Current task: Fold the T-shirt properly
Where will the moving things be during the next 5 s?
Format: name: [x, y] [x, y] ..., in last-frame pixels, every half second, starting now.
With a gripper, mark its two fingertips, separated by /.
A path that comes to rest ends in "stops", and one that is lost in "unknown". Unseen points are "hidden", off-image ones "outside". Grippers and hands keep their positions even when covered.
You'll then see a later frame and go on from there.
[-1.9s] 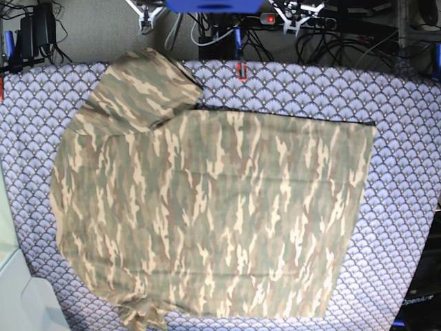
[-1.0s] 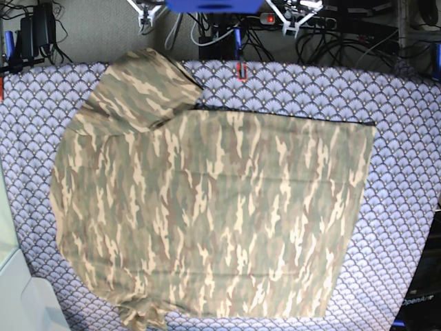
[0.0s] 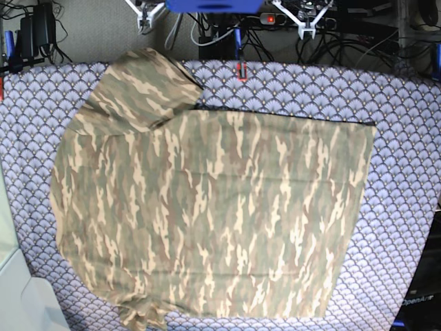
robot's left gripper: [291, 11]/[291, 11] [297, 10]/[296, 10] [300, 24]/[300, 24] [327, 52]/[327, 52] [361, 66]/[357, 66] [366, 75]/[352, 76] [366, 77]/[352, 77] [366, 77]/[352, 77] [396, 112]/[383, 115] [393, 121]/[381, 125] [390, 132]/[379, 137]
robot's right gripper: [158, 0]/[157, 0] [146, 10]/[145, 10] [134, 26]/[133, 27] [122, 55]/[120, 55] [123, 82]/[110, 84] [96, 96]/[85, 97] [109, 78]/[99, 79] [131, 81]/[121, 82] [130, 85]/[128, 85] stops

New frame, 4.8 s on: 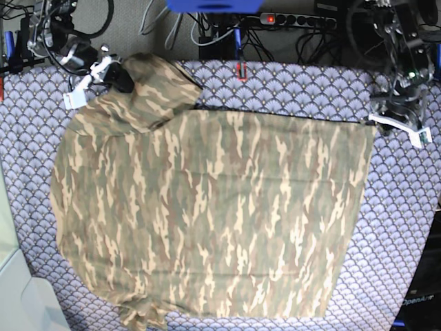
camouflage T-shirt: [201, 198] [201, 198] [201, 198] [201, 198] [201, 198] [201, 198] [201, 196] [200, 186] [200, 175] [201, 175] [202, 183]
robot's left gripper: [393, 128]/[382, 133] [384, 144]/[373, 150] [371, 143]/[360, 148] [376, 133]/[365, 139] [373, 137]/[362, 142] [357, 141]/[352, 143] [351, 135]/[350, 136] [353, 118]/[352, 118] [355, 94]/[354, 94] [362, 88]/[361, 88] [369, 117]/[368, 117]
robot's right gripper: [131, 86]/[130, 86] [132, 86]/[131, 86] [132, 86]/[131, 86] [135, 88]/[134, 88] [135, 88]/[134, 88] [135, 88]/[134, 88] [134, 89]/[134, 89] [123, 83]/[122, 83] [118, 57]/[117, 58] [94, 65]/[93, 65] [95, 90]/[94, 90]

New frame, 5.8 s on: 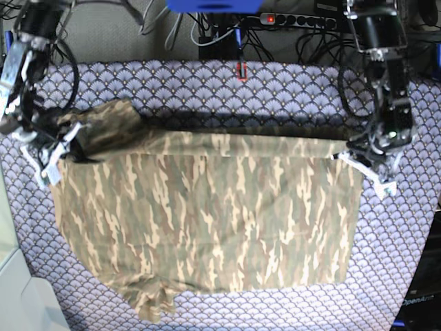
camouflage T-shirt: [202, 207] [204, 214] [205, 217] stops
robot's left gripper: [356, 162]/[355, 162] [353, 181]/[352, 181] [355, 198]/[354, 198] [351, 211]/[350, 211] [355, 209]/[348, 210] [369, 208]/[348, 210] [392, 167]/[372, 172] [392, 164]/[373, 170] [392, 164]/[372, 170] [383, 163]/[364, 169] [368, 160]/[349, 165]
robot's right gripper: [80, 155]/[79, 155] [89, 189]/[88, 190] [100, 211]/[99, 211] [100, 217]/[99, 218] [102, 213]/[96, 216] [73, 218]/[60, 221] [52, 173]/[39, 174] [59, 160]/[46, 161] [66, 159]/[54, 160] [62, 159]/[60, 159] [62, 159]/[60, 159]

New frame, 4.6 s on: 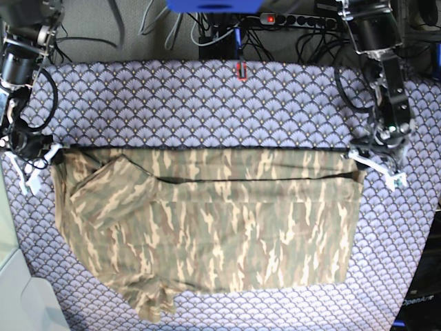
camouflage T-shirt: [205, 218] [205, 218] [205, 218] [206, 209] [202, 181] [198, 162] [197, 159] stops
robot's left gripper: [380, 161]/[361, 167] [367, 162]/[349, 167] [358, 166]/[356, 166] [363, 154]/[361, 154] [362, 122]/[360, 123] [368, 95]/[366, 96] [378, 94]/[360, 96] [395, 94]/[374, 98] [432, 128]/[413, 135] [410, 213]/[390, 218] [405, 198]/[385, 203]
robot's right gripper: [62, 159]/[60, 159] [62, 159]/[60, 159] [62, 159]/[60, 159] [61, 147]/[59, 147] [44, 118]/[43, 118] [40, 93]/[39, 93] [49, 89]/[36, 91] [16, 102]/[1, 101] [20, 187]/[4, 190] [49, 227]/[34, 229] [79, 224]/[66, 225]

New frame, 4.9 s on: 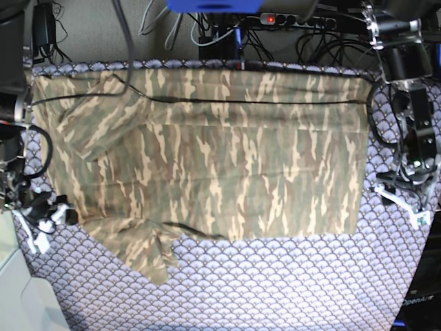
robot's left gripper: [405, 198]/[385, 202] [403, 195]/[383, 200] [402, 187]/[382, 192] [399, 179]/[380, 184] [397, 179]/[377, 184] [397, 179]/[378, 184] [400, 214]/[381, 220] [373, 222]/[355, 227] [373, 215]/[355, 220] [358, 224]/[340, 229] [359, 216]/[341, 221]
robot's right gripper: [75, 223]/[62, 224] [80, 223]/[66, 222] [80, 222]/[65, 220] [80, 217]/[66, 215] [86, 209]/[71, 209] [91, 207]/[89, 207] stops

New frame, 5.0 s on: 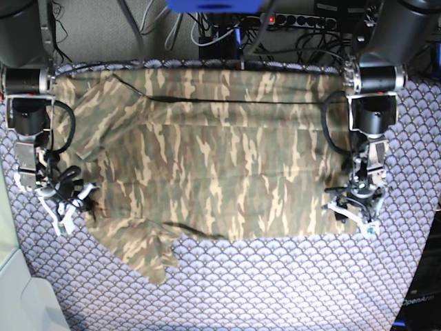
camouflage T-shirt: [197, 157] [197, 157] [197, 156] [197, 151] [198, 143] [198, 134] [197, 123] [198, 117] [196, 112] [196, 110] [194, 108]
robot's left gripper: [359, 216]/[341, 221] [357, 214]/[341, 218] [348, 212]/[347, 213] [347, 204]/[345, 204] [363, 195]/[361, 195] [366, 185]/[364, 186] [364, 156]/[363, 156] [378, 155]/[376, 155] [375, 130]/[374, 130] [374, 124]/[373, 124] [375, 116]/[355, 117]
robot's right gripper: [92, 205]/[91, 205] [92, 205]/[91, 205] [92, 205]/[91, 206] [89, 205]/[88, 206] [76, 185]/[74, 185] [60, 169]/[59, 169] [51, 140]/[50, 141] [55, 121]/[53, 121] [53, 103]/[51, 104] [51, 100]/[50, 100] [48, 92]/[38, 95]

